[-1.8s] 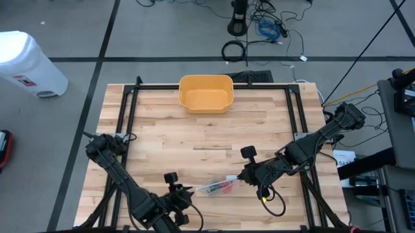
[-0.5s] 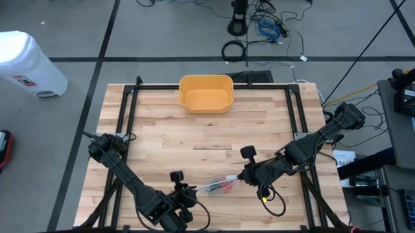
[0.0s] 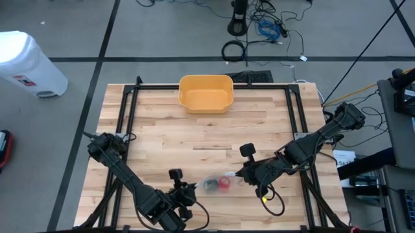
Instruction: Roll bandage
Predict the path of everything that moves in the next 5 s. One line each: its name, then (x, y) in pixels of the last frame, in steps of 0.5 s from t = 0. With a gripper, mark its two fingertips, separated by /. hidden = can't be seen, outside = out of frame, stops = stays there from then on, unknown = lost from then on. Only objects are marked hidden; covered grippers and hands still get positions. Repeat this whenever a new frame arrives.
clear zip bag with bandage rolls: (217, 183) (215, 159) (213, 121) (209, 94) (211, 84) (213, 81) (210, 88) stops
robot's left gripper: (197, 183)/(197, 184) (197, 160)/(198, 161) (198, 119)/(198, 120) (199, 88)/(200, 89) (196, 71)/(196, 72) (201, 76)/(201, 77) (196, 81)/(197, 82) (191, 86)/(191, 87) (192, 83)/(192, 84) (192, 85)/(192, 86) (187, 79)/(191, 86)
robot's right gripper: (236, 174)/(236, 174) (236, 154)/(236, 154) (231, 121)/(231, 121) (225, 87)/(225, 87) (218, 70)/(218, 70) (222, 70)/(222, 70) (222, 77)/(222, 77) (222, 80)/(222, 80) (223, 79)/(223, 78) (223, 80)/(223, 78) (225, 83)/(225, 81)

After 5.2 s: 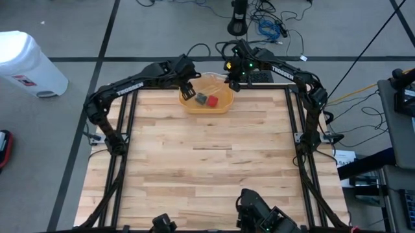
robot's left gripper: (185, 77)/(189, 84) (185, 76)/(189, 83) (187, 84)/(190, 88) (183, 102)/(184, 103) (184, 112)/(184, 112) (197, 125)/(197, 125) (192, 127)/(193, 127) (186, 126)/(187, 127) (184, 133)/(184, 133) (176, 135)/(176, 135) (170, 134)/(170, 135)
robot's right gripper: (225, 82)/(225, 80) (228, 74)/(229, 70) (238, 89)/(238, 84) (249, 102)/(248, 99) (268, 114)/(268, 114) (272, 120)/(272, 120) (261, 126)/(261, 126) (257, 130)/(257, 130) (255, 135)/(255, 135) stops

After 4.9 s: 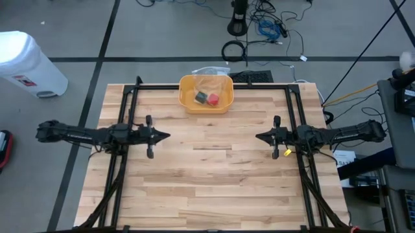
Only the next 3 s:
robot's left gripper: (171, 135)/(171, 135) (163, 132)/(163, 133) (163, 132)/(163, 133) (163, 132)/(163, 132) (164, 137)/(164, 137) (164, 139)/(164, 140) (164, 141)/(164, 141)

